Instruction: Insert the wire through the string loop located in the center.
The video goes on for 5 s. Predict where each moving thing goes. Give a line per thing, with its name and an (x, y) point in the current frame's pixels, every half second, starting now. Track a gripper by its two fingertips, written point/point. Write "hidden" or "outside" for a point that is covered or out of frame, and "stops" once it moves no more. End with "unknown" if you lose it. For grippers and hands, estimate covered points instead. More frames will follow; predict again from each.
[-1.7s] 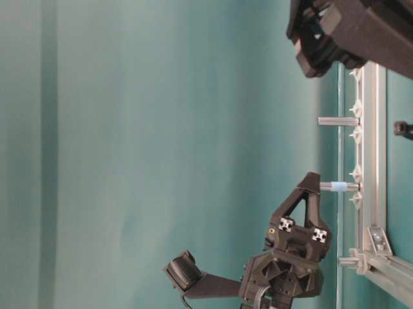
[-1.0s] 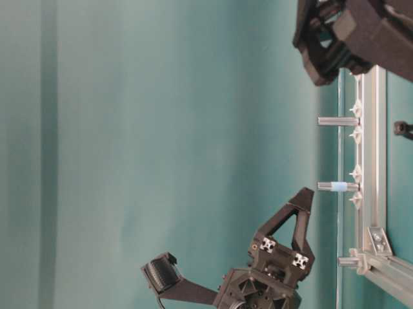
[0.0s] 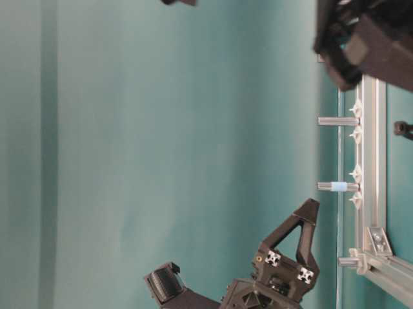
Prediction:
left gripper: (314, 200)/(316, 201) (317, 202)/(318, 203) (320, 204)/(321, 206) stops

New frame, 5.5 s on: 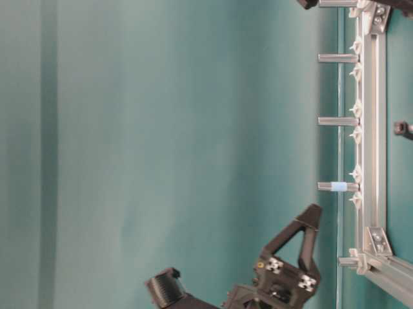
left gripper: (316, 205)/(318, 207) (311, 211)/(313, 212) (309, 215)/(310, 216) (311, 216)/(312, 217) (313, 218)/(314, 219) (316, 220)/(317, 221) (335, 220)/(339, 223) (359, 226)/(366, 230) (380, 208)/(388, 213) (391, 189)/(409, 203) (409, 186)/(412, 205)

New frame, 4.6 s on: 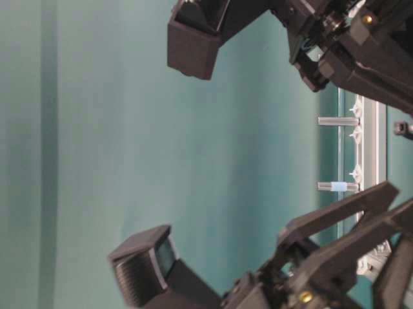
left gripper: (392, 187)/(412, 203) (412, 185)/(412, 206) outside outside outside outside outside outside outside outside outside

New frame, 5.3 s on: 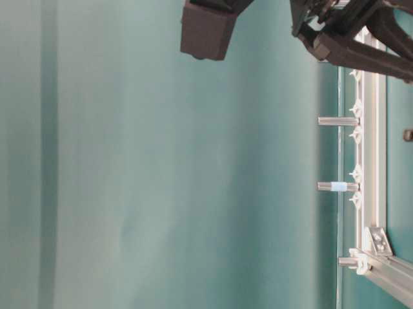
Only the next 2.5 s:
right gripper: outside outside outside outside (336, 78)/(372, 52) (322, 59)/(353, 32)

